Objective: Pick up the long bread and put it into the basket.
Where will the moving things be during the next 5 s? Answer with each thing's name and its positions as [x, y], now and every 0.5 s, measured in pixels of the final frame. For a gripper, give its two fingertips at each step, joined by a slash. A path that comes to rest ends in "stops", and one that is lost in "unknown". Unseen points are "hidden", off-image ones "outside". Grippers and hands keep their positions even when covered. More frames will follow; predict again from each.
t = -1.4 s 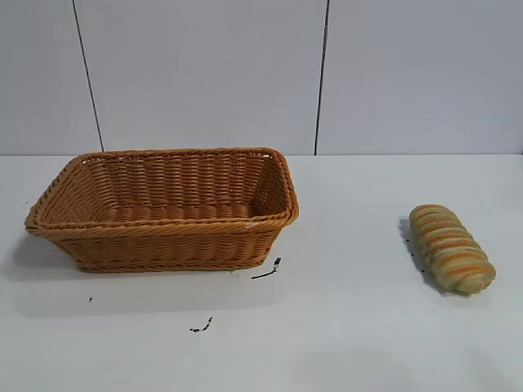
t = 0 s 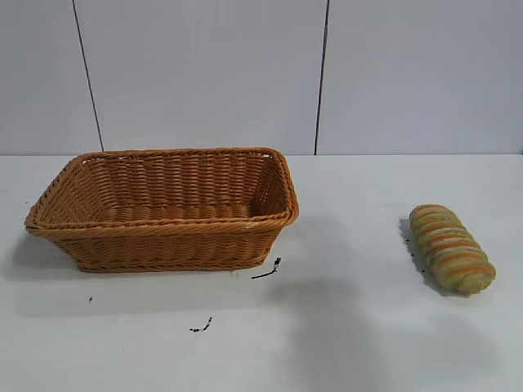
long striped bread: [452, 248] [452, 248] [452, 248] [452, 248] [452, 248] [443, 175] [434, 102] [322, 100] [192, 113] [169, 165] [159, 209]
robot's right gripper: outside [481, 146]/outside [422, 206]/[470, 207] [415, 243]/[461, 244] [423, 246]/[457, 246] [441, 213]/[450, 213] [429, 108]/[437, 108] [317, 83]/[323, 81] [182, 120]/[186, 116] [161, 176]/[164, 171] [158, 202]/[170, 177]

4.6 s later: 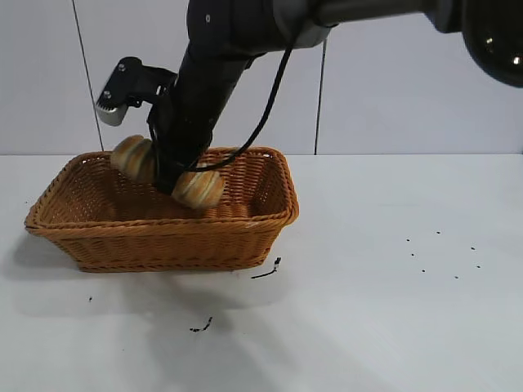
long striped bread: [168, 171] [159, 212] stops
robot's right gripper: [162, 181]/[164, 176] [158, 203]/[171, 176] [148, 165]/[168, 141] [205, 104]/[241, 107] [358, 106]/[392, 107] [403, 115]/[439, 117] [457, 93]/[503, 97] outside outside stops

